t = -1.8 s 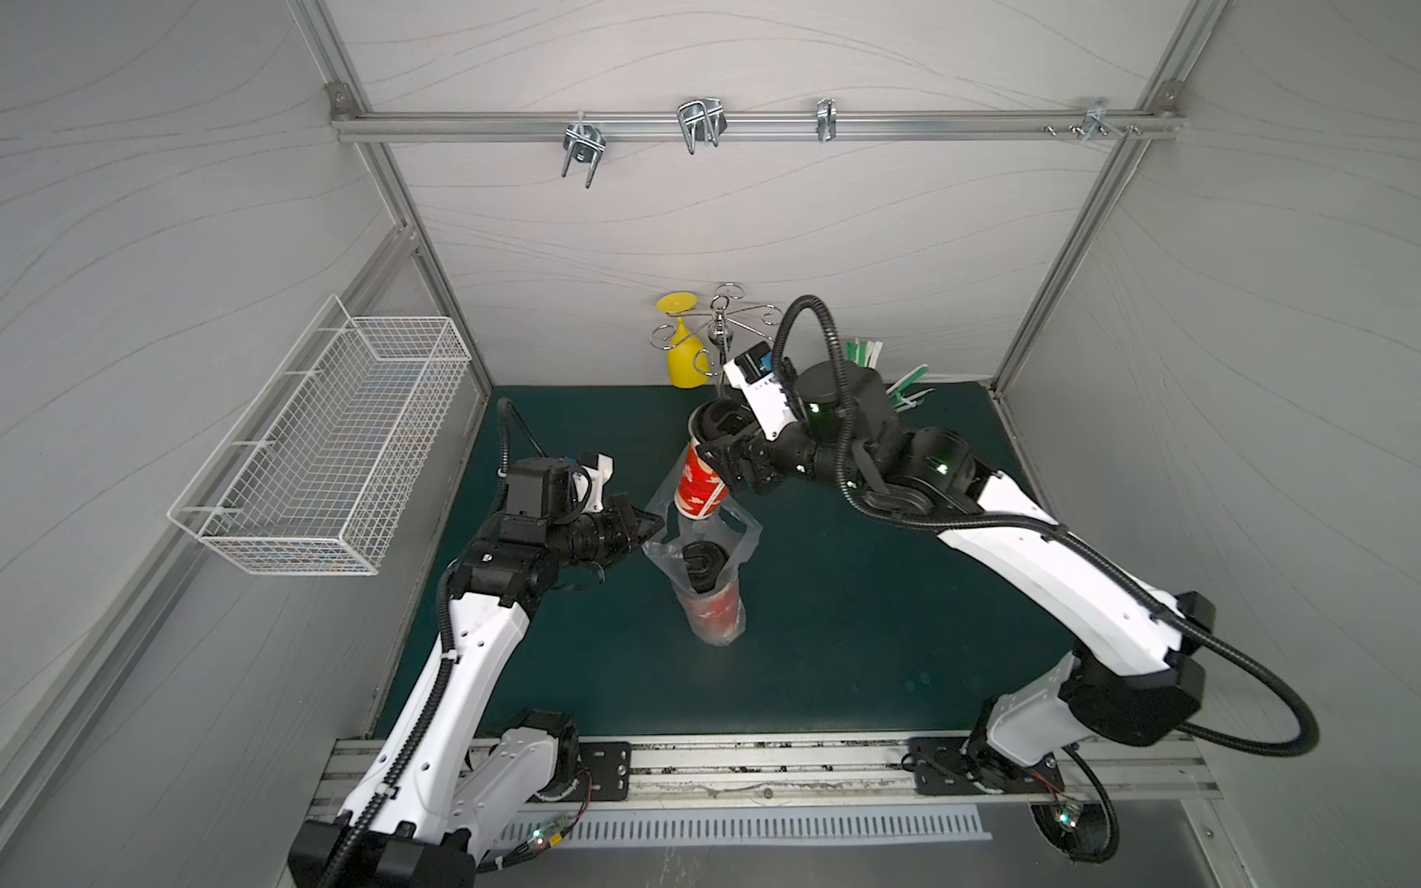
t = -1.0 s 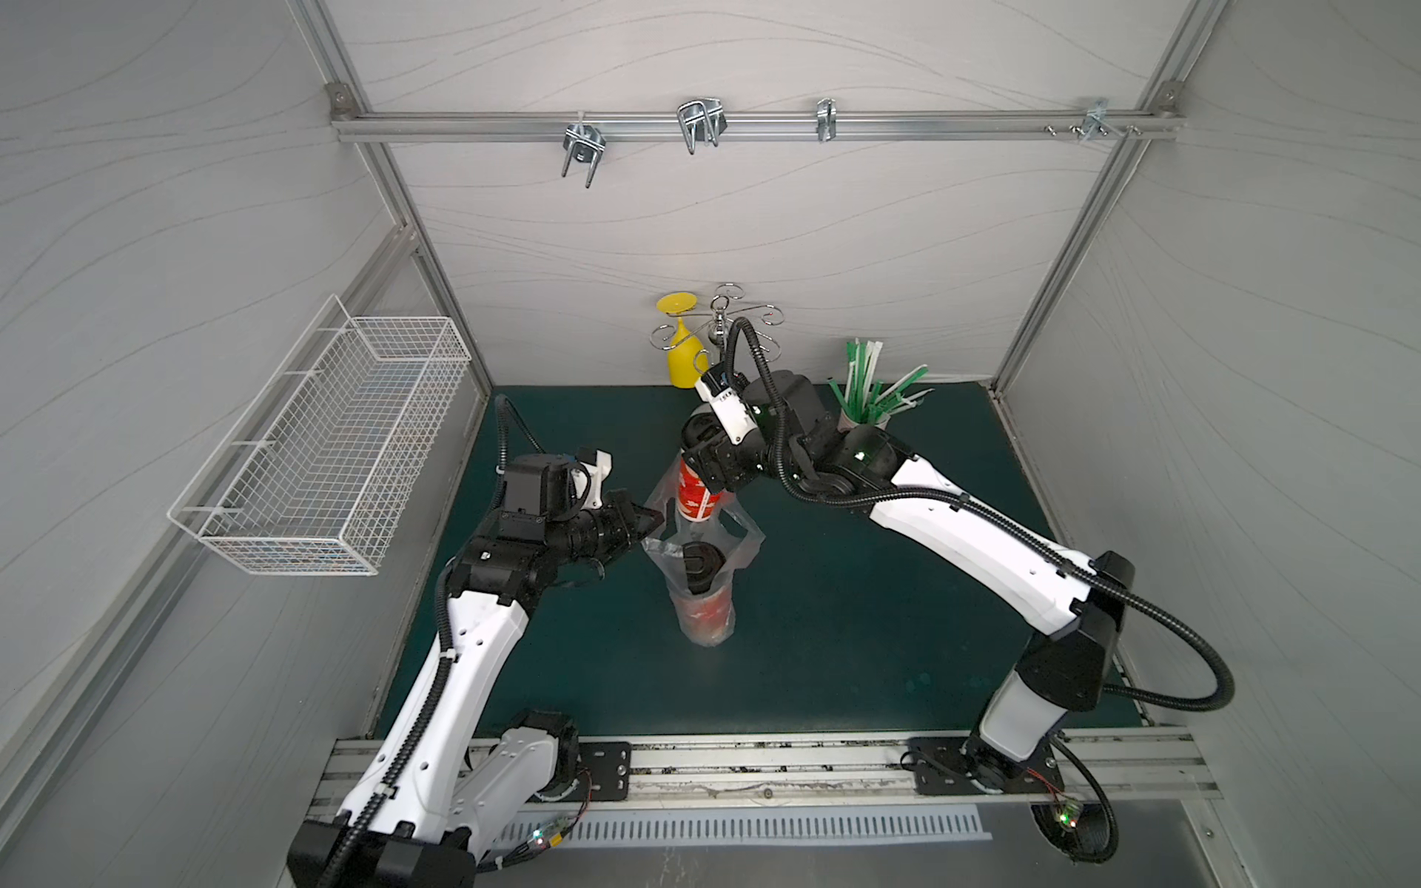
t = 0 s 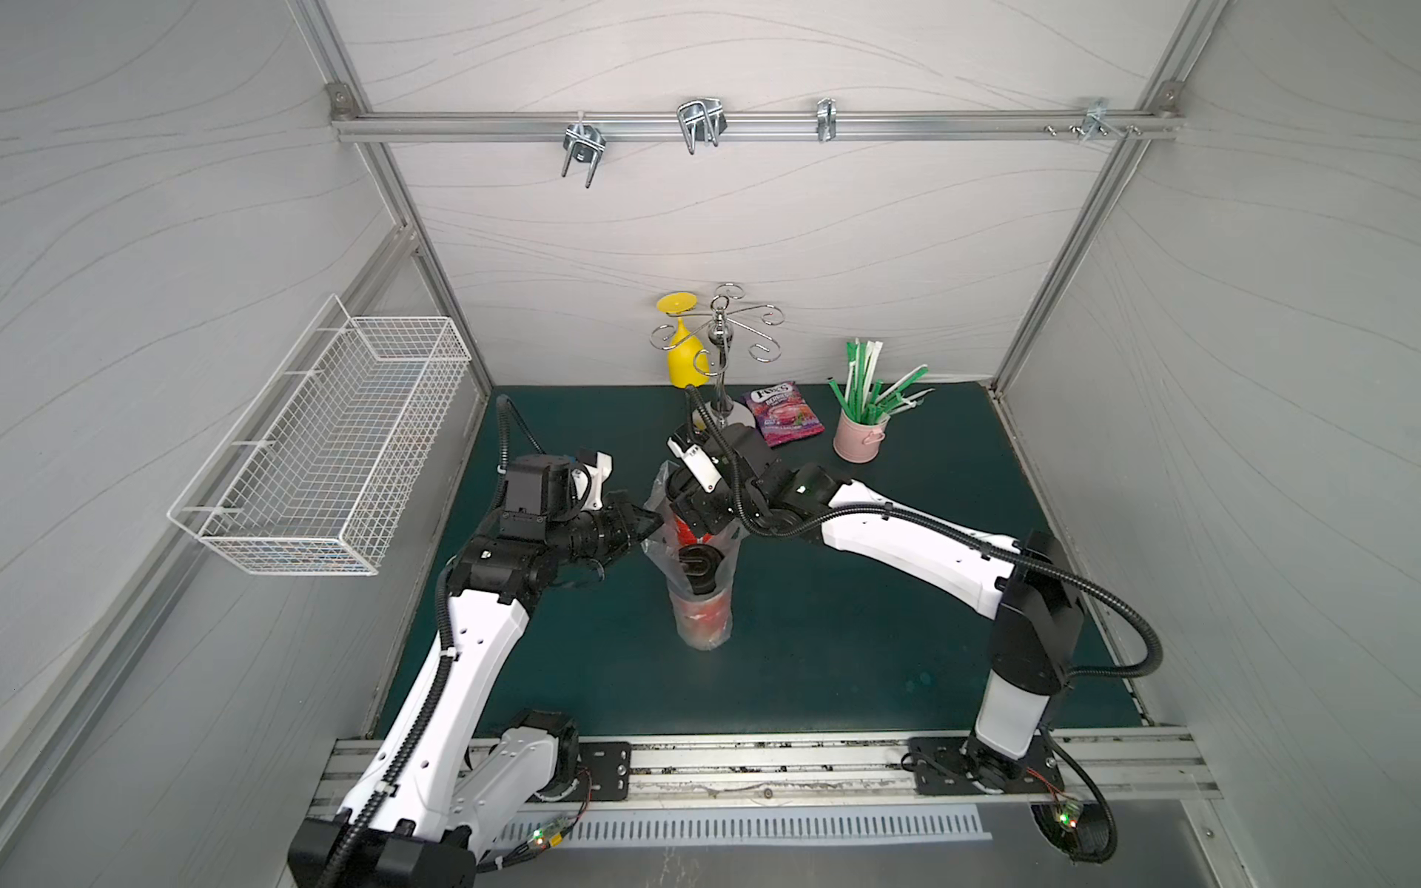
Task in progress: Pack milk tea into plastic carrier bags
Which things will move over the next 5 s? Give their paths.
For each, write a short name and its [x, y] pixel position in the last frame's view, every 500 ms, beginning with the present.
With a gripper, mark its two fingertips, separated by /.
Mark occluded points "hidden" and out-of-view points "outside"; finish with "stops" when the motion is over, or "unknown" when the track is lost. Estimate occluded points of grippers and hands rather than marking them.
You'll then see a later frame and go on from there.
left gripper: [662, 517]/[662, 524] [660, 503]/[655, 522] [670, 489]/[668, 509] [658, 474]/[655, 494] [660, 455]/[656, 468] [655, 451]/[652, 460] [654, 447]/[652, 456] [656, 446]/[654, 455] [660, 446]/[658, 455] stops
right gripper: [671, 497]/[708, 531] [675, 504]/[710, 535] [675, 509]/[710, 541] [673, 511]/[710, 542] [671, 516]/[709, 559] [667, 522]/[707, 576] [669, 527]/[714, 589] [671, 528]/[717, 591] [692, 507]/[728, 553] [723, 496]/[746, 528] [741, 504]/[757, 532]

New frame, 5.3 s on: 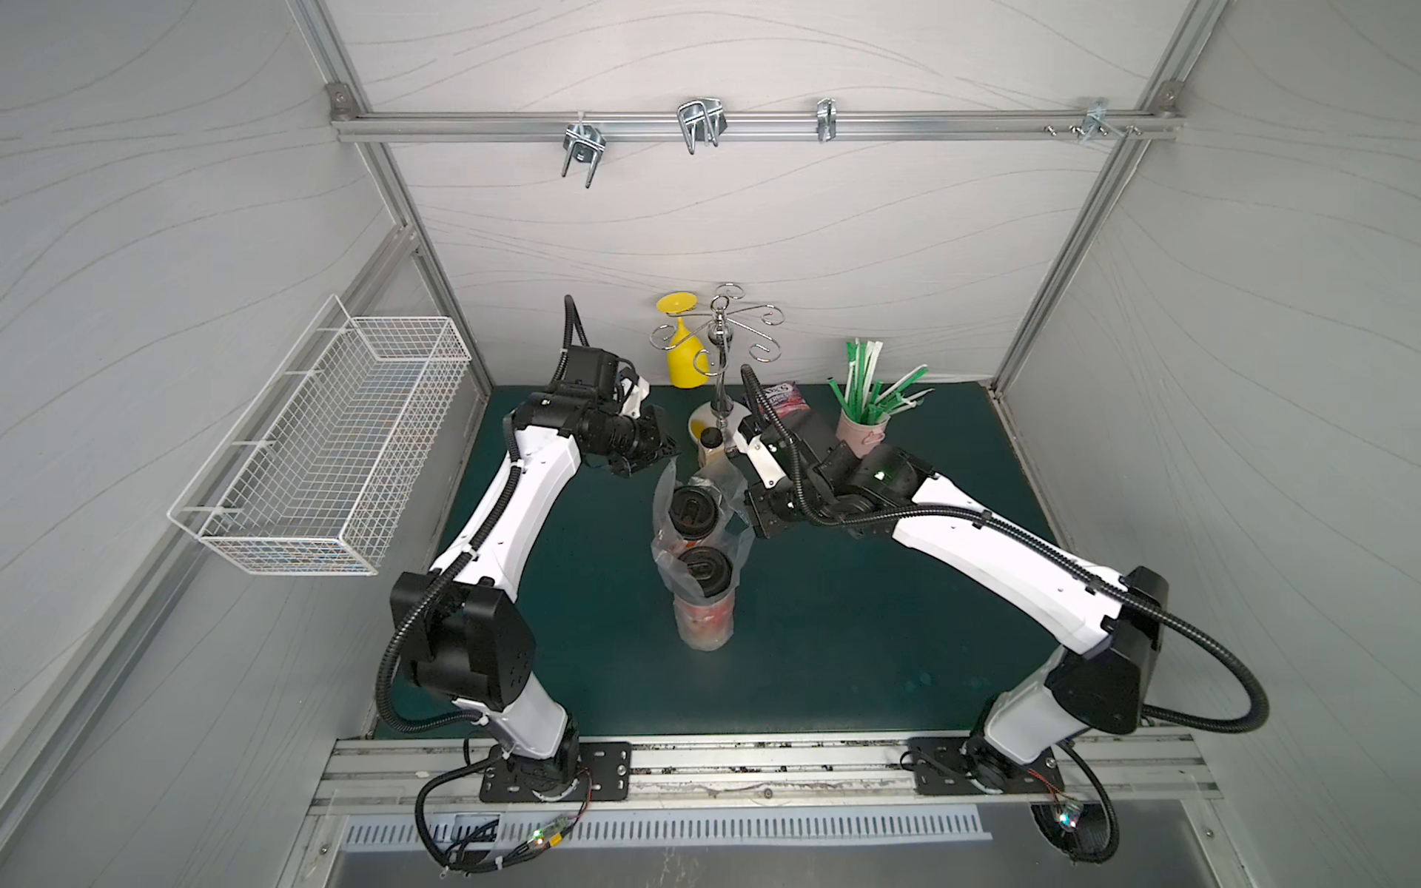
red milk tea cup with black lid: [693, 528] [718, 525] [745, 521] [766, 519] stops
red milk tea cup with black lid: [704, 599] [733, 597] [757, 595] [778, 593] stops
clear plastic carrier bag: [702, 555] [727, 551] [745, 549] [770, 548] [779, 548] stops
green wrapped straw: [879, 408] [879, 408] [879, 408] [879, 408] [879, 408] [879, 408] [879, 408] [879, 408] [883, 405] [872, 407] [826, 438]
left gripper: [675, 446]/[673, 455] [703, 438]/[701, 447] [726, 435]/[724, 444] [741, 431]/[739, 440] [743, 444]/[741, 453] [743, 467]/[741, 476] [748, 476]/[746, 485] [750, 475]/[748, 484] [745, 474]/[743, 483] stops
right gripper: [748, 508]/[762, 535] [764, 499]/[775, 529] [781, 496]/[791, 530] [801, 502]/[810, 534] [809, 504]/[818, 537] [829, 487]/[842, 519] [865, 432]/[876, 458] [881, 394]/[888, 412] [897, 383]/[901, 395] [906, 388]/[911, 398] [869, 423]/[875, 433]

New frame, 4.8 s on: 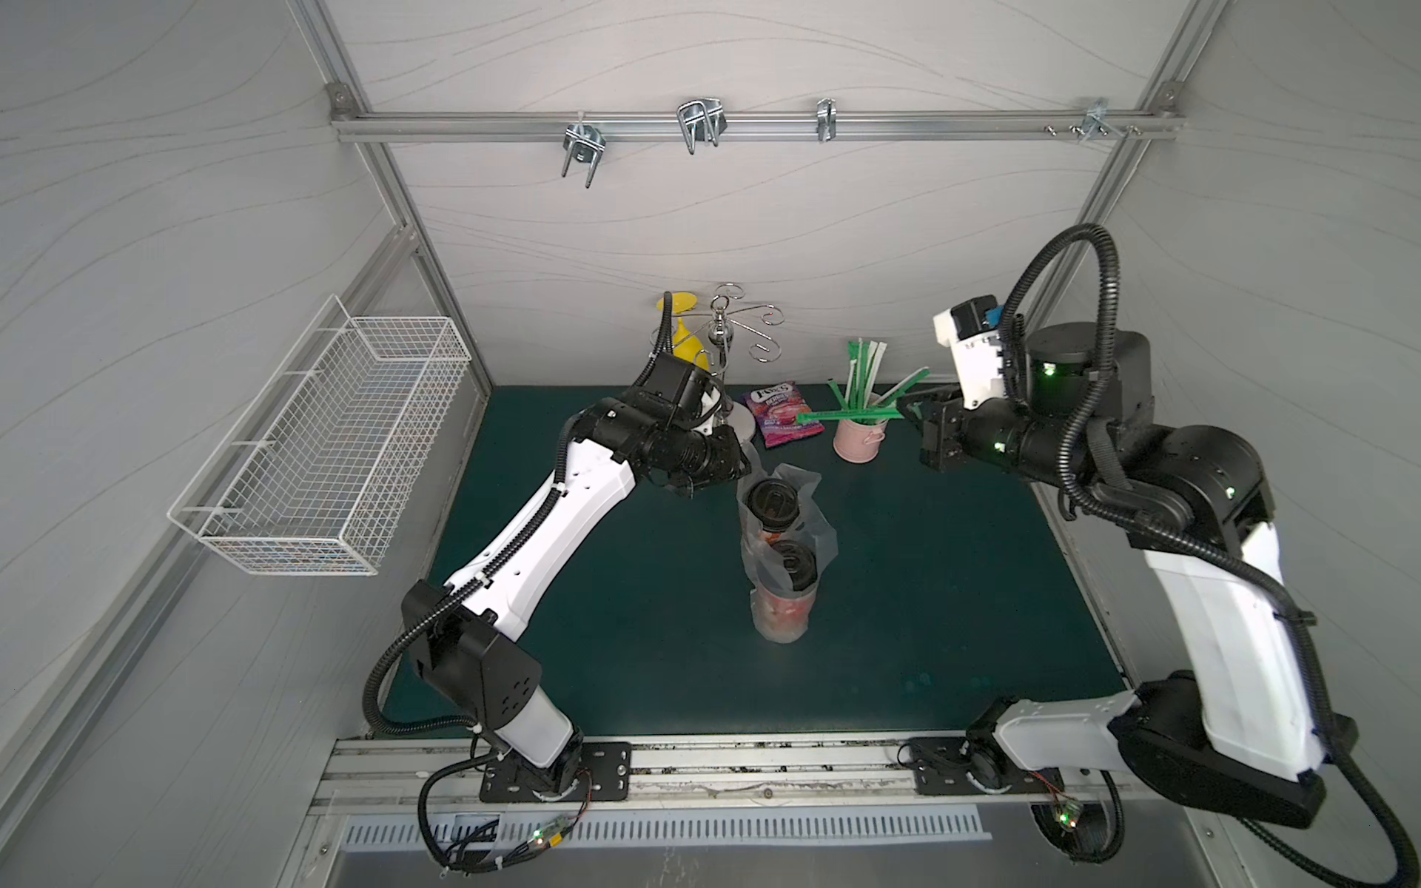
green wrapped straw: [850, 415] [791, 473] [782, 482] [778, 484] [769, 488] [762, 490] [760, 518] stops
left gripper: [748, 464]/[746, 473] [746, 462]/[744, 471] [749, 460]/[747, 468] [753, 460]/[750, 469] [753, 462]/[750, 471] [751, 460]/[748, 469] [744, 460]/[742, 468] [738, 455]/[735, 468] [730, 456]/[726, 474] [714, 492]/[712, 514] [711, 499]/[708, 521]
right gripper: [897, 404]/[901, 415] [828, 451]/[835, 460] [807, 455]/[814, 464] [798, 458]/[804, 466] [783, 466]/[789, 472] [767, 470]/[776, 477] [760, 475]/[781, 500] [796, 434]/[814, 456] [828, 394]/[842, 412] [815, 388]/[828, 408] [815, 388]/[826, 404]

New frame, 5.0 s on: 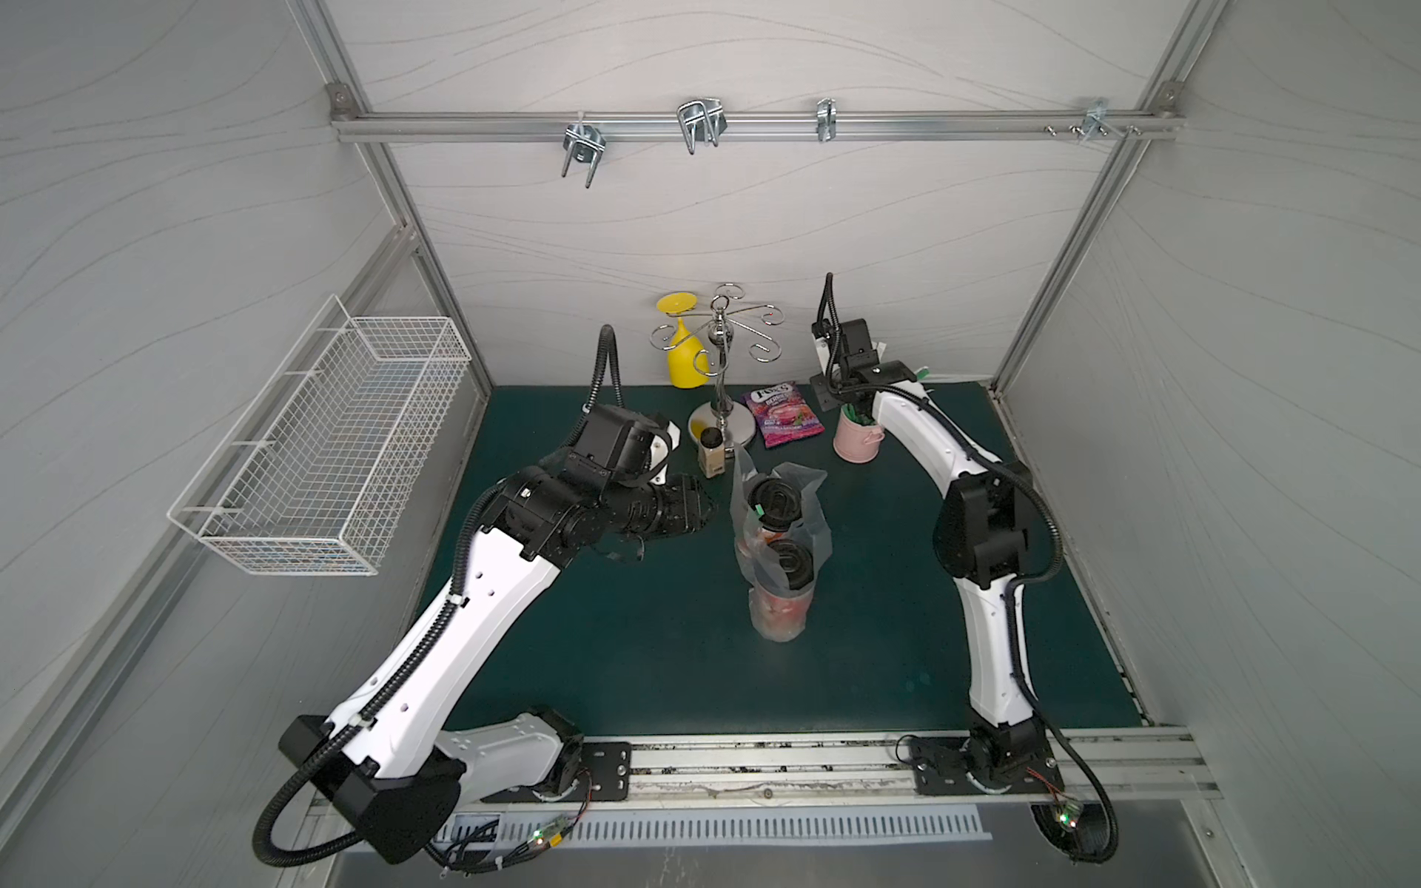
green wrapped straw: [853, 404] [855, 404] [861, 384] [858, 392] [810, 511] [807, 529] [801, 534] [792, 519] [781, 523] [779, 533] [781, 550]
left gripper: [710, 499]/[708, 522] [708, 502]/[706, 524] [710, 502]/[708, 524] [731, 517]/[728, 539] [752, 525]/[748, 547] [760, 521]/[756, 538] [763, 516]/[761, 528] [764, 511]/[762, 521] [747, 518]/[744, 527] [739, 519]/[737, 528] [735, 521]/[733, 530]
right gripper: [815, 388]/[826, 404] [830, 377]/[837, 388] [870, 346]/[875, 357] [897, 350]/[902, 361] [841, 457]/[846, 468] [829, 474]/[833, 485] [819, 480]/[825, 490] [810, 469]/[817, 478] [803, 472]/[809, 481] [799, 480]/[806, 488] [797, 493]/[804, 502]

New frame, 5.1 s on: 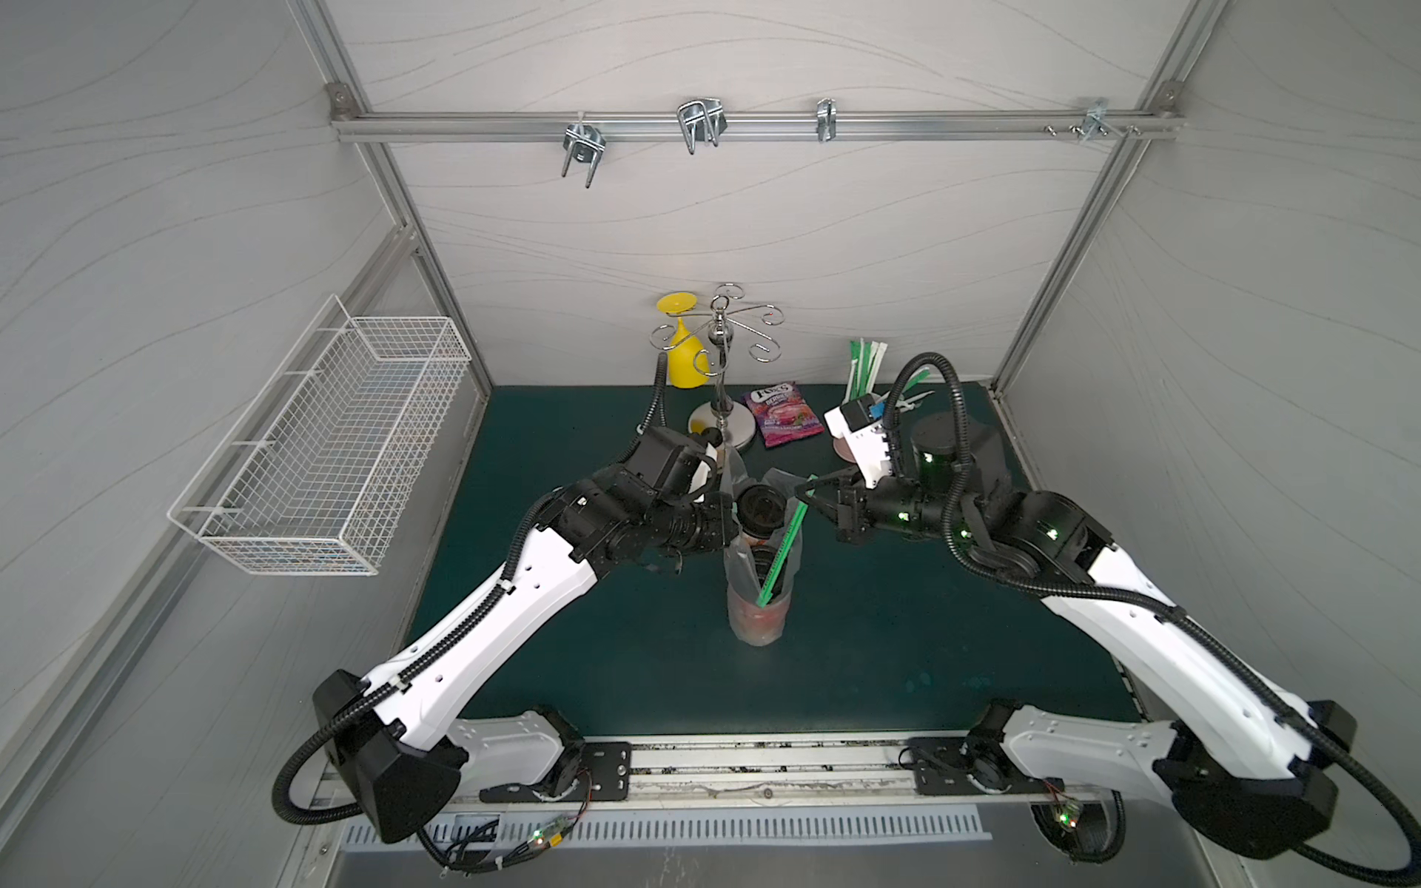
green wrapped straw: [782, 553] [777, 559] [775, 573] [770, 583] [765, 590] [763, 597] stops
right gripper: [797, 495]/[804, 504] [791, 508]/[797, 516] [780, 525]/[787, 534] [771, 543]/[777, 552] [761, 563]/[768, 572] [752, 577]/[758, 586] [749, 582]/[756, 591] [748, 582]/[755, 591] [748, 579]/[755, 588] [753, 588]/[759, 597] [755, 593]/[762, 602]

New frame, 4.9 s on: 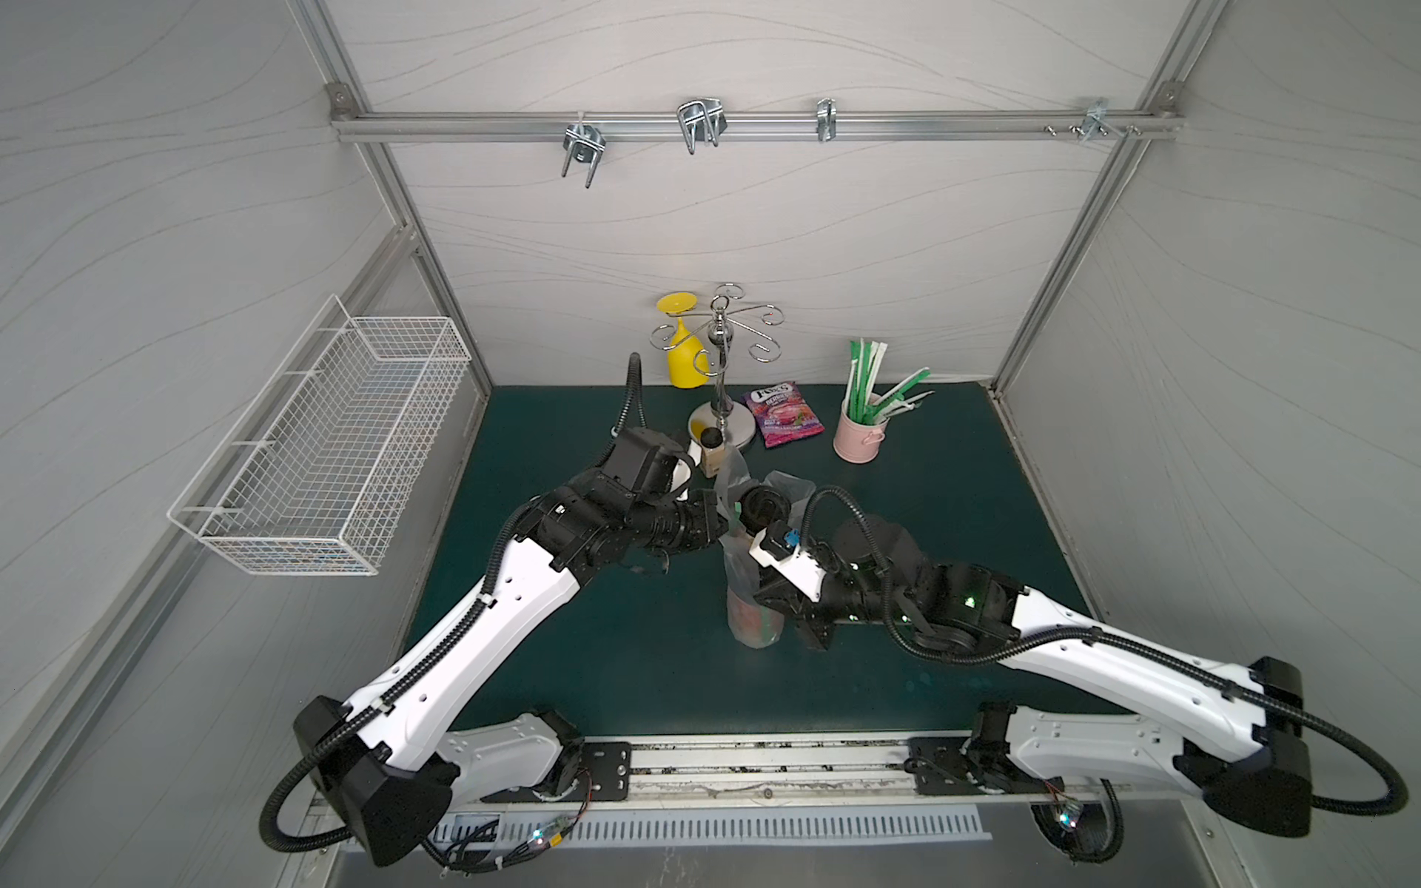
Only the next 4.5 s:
left gripper: [728, 522]/[726, 531] [728, 522]/[726, 531] [733, 508]/[728, 528] [591, 462]/[604, 497] [586, 517]/[591, 539] [611, 502]/[615, 526] stops
right gripper: [755, 593]/[762, 602] [757, 597]/[764, 606] [753, 553]/[755, 588] [935, 466]/[932, 499] [910, 515]/[908, 542] [899, 508]/[897, 533] stops

